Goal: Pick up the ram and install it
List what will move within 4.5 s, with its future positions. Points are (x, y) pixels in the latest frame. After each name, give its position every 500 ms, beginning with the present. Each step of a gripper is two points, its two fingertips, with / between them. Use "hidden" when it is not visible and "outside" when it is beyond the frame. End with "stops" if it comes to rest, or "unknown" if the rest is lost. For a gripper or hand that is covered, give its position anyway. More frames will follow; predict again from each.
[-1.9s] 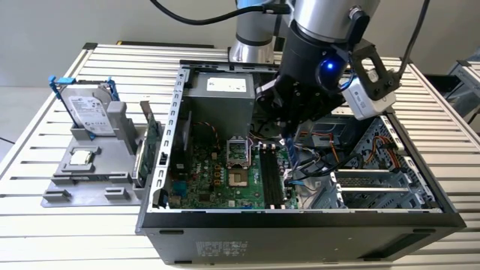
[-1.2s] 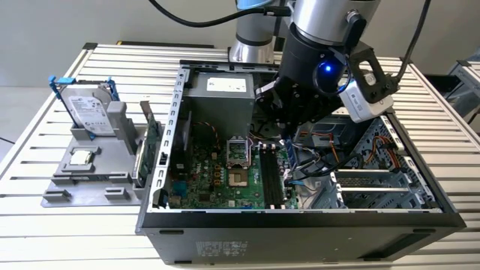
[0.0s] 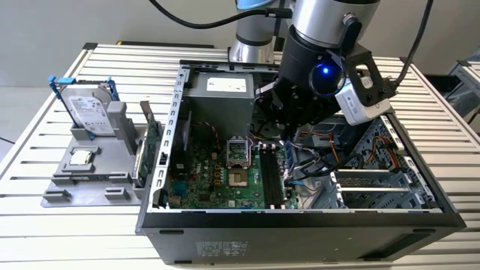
blue RAM stick: (286, 141) (286, 142) (286, 142) (287, 142) (288, 143) (290, 144) (290, 145) (290, 147) stops
gripper: (286, 136)/(286, 136) (286, 137)/(286, 137) (286, 137)/(286, 137) (286, 137)/(286, 137) (288, 137)/(288, 137) (290, 138)/(290, 138) (290, 140)/(290, 140) (290, 141)/(290, 141) stops

